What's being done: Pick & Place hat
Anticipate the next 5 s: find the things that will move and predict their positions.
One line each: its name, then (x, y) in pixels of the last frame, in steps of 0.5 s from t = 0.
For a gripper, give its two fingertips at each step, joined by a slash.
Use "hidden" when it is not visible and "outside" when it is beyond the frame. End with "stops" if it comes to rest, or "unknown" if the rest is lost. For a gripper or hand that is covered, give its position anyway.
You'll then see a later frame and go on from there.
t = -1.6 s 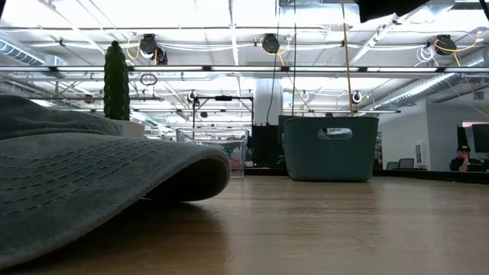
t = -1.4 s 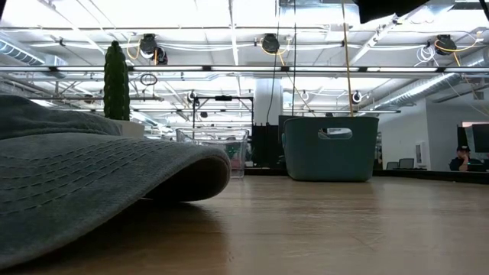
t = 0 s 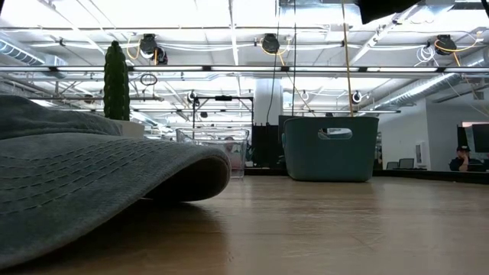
gray baseball cap: hidden (335, 52) (297, 35) (275, 20) (293, 20) (305, 28) (310, 55) (315, 63) (319, 85) (322, 106) (322, 120)
robot's right gripper: outside outside outside outside (316, 1)/(316, 1) outside (314, 32)/(314, 32) (318, 45)/(318, 45) (319, 73)/(319, 73) (326, 95)/(326, 95) (327, 104)/(327, 104)

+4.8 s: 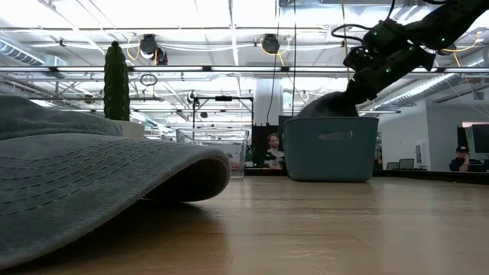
gray baseball cap: (324, 119) (320, 121) (317, 125) (321, 131) (321, 131) (321, 132) (320, 135) hidden hidden hidden hidden
robot's right gripper: (329, 105)/(329, 105) (328, 108)/(328, 108) (321, 96)/(327, 94) (327, 92)/(335, 84) (322, 87)/(322, 86) (324, 115)/(324, 115) (325, 151)/(325, 151) (326, 125)/(326, 125) (310, 109)/(310, 109) (314, 157)/(314, 157) (313, 137)/(313, 137)

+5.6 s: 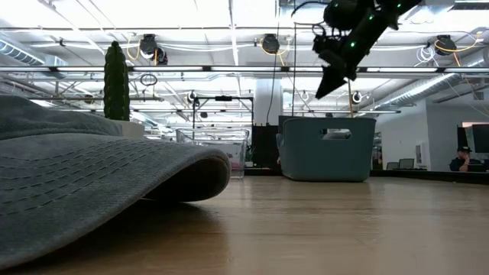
robot's left gripper: outside outside outside outside outside outside outside outside (2, 17)/outside outside outside
robot's right gripper: (317, 97)/(317, 97) (307, 65)/(307, 65) (304, 31)/(304, 31) outside outside stops

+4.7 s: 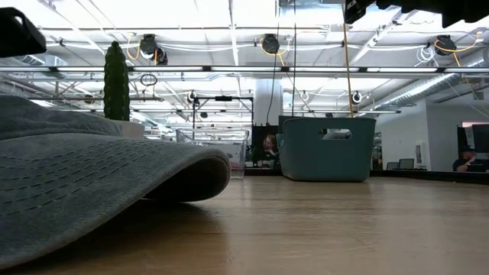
gray baseball cap: (92, 174) (92, 174) (92, 174) (92, 174) (92, 174) (96, 175) (100, 176) (117, 161) (214, 92) (280, 15) hidden
robot's left gripper: outside outside outside outside outside (2, 129)/outside outside outside (91, 2)/(87, 1) outside outside

